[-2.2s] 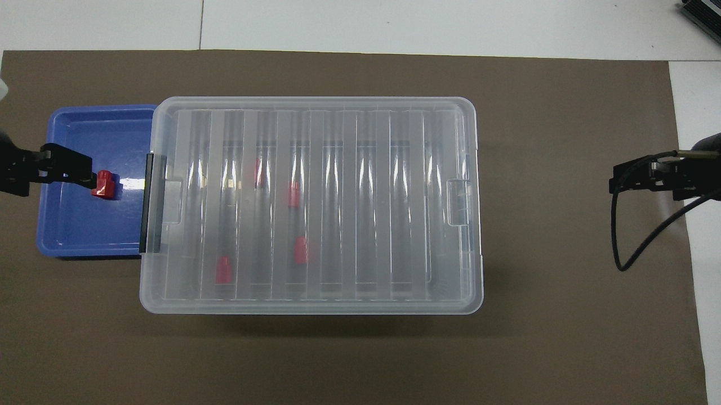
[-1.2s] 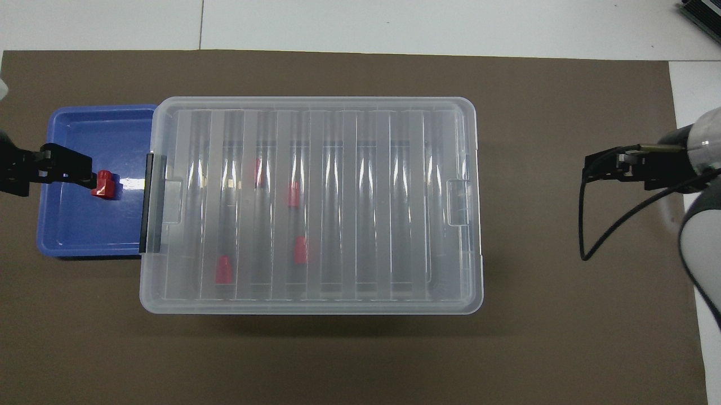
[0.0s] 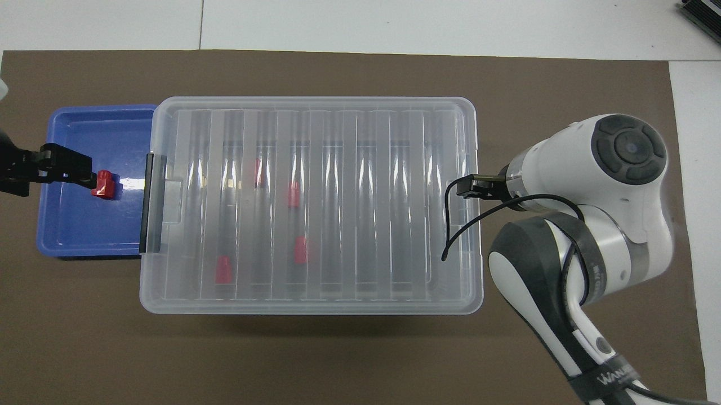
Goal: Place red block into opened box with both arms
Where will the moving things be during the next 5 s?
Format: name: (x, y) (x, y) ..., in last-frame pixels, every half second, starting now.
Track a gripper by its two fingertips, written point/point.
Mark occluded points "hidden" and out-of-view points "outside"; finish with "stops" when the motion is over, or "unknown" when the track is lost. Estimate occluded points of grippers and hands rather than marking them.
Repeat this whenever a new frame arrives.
clear plastic lid: (314, 204) (329, 204) (378, 203) (411, 202) (439, 202) stops
robot's left gripper: (89, 180)/(25, 188) (89, 180)/(25, 188) (89, 180)/(25, 188) (89, 180)/(25, 188) (88, 179)/(25, 187) (61, 183)/(6, 183) (109, 189)/(64, 182) (110, 194)/(68, 188) (118, 191)/(77, 189) (117, 190)/(80, 188) (115, 185)/(77, 183)
robot's right gripper: (515, 199)/(469, 193) (530, 199)/(484, 196) (575, 190)/(529, 192) (608, 186)/(564, 192) (636, 185)/(592, 194) (638, 180)/(592, 190) (635, 171)/(580, 170) (626, 178)/(567, 168) (648, 185)/(588, 176) (659, 183)/(599, 173) (665, 184)/(605, 177)

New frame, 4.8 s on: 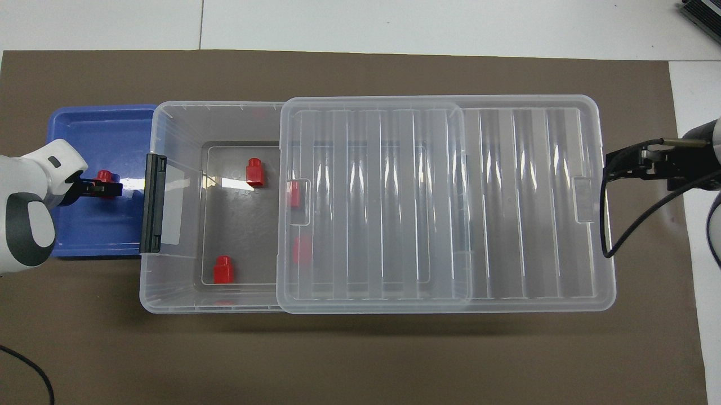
red block: (104, 186) (104, 186) (104, 186) (102, 184) (76, 178) (67, 179) (161, 185) (225, 202) (244, 218) (259, 218) (253, 219)
robot's left gripper: (116, 187)/(78, 185) (114, 184)/(79, 182) (109, 183)/(88, 182) (106, 182)/(91, 181) (77, 177)/(60, 176) (71, 172)/(50, 175) (175, 170)/(156, 175) (236, 201)/(220, 204) (248, 213)/(233, 217) (262, 212)/(248, 216) (256, 215)/(241, 218)
robot's right gripper: (668, 183)/(607, 176) (665, 184)/(605, 177) (667, 184)/(607, 177) (667, 184)/(607, 177) (667, 184)/(607, 177) (667, 184)/(607, 177) (671, 179)/(611, 171) (657, 175)/(627, 169) (638, 182)/(638, 182) (628, 187)/(628, 187) (623, 190)/(623, 190)

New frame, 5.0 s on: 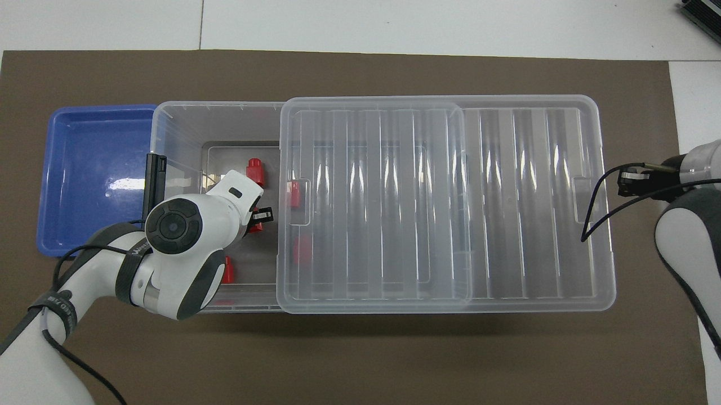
clear plastic lid: (444, 202) (444, 202) (444, 202) (439, 202) (424, 202) (389, 202) (350, 204) (327, 205) (324, 205) (318, 204) (315, 204)
robot's left gripper: (257, 215)/(242, 218) (256, 214)/(232, 219) (235, 194)/(190, 205) (115, 192)/(54, 199) (49, 204)/outside (69, 192)/(9, 189) (69, 199)/(11, 199) (25, 205)/outside (52, 201)/outside (52, 195)/outside (79, 186)/(19, 182)
robot's right gripper: (623, 190)/(623, 190) (620, 190)/(619, 190) (619, 190)/(619, 190) (615, 189)/(615, 189) (590, 185)/(590, 185) (554, 184)/(554, 184) (516, 185)/(516, 185) (492, 189)/(492, 189) (492, 189)/(491, 189) (489, 189)/(489, 189) (484, 187)/(484, 187)

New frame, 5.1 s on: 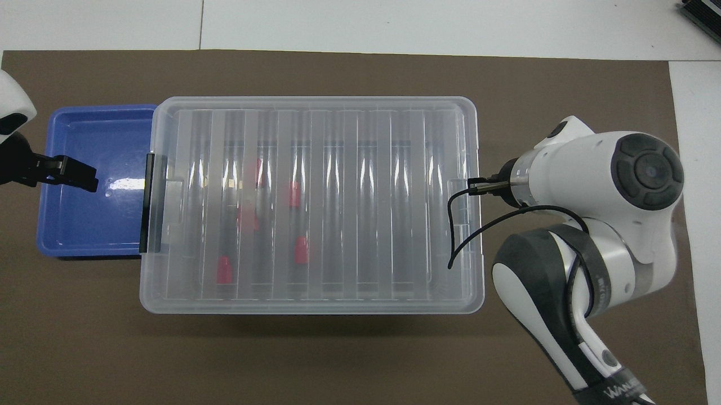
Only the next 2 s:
robot's left gripper: (91, 184)/(35, 180) (91, 178)/(31, 172) (78, 179)/(17, 174) stops
robot's right gripper: (486, 185)/(485, 185) (544, 179)/(526, 178) (638, 178)/(584, 169) (653, 179)/(594, 170) (643, 188)/(584, 180)

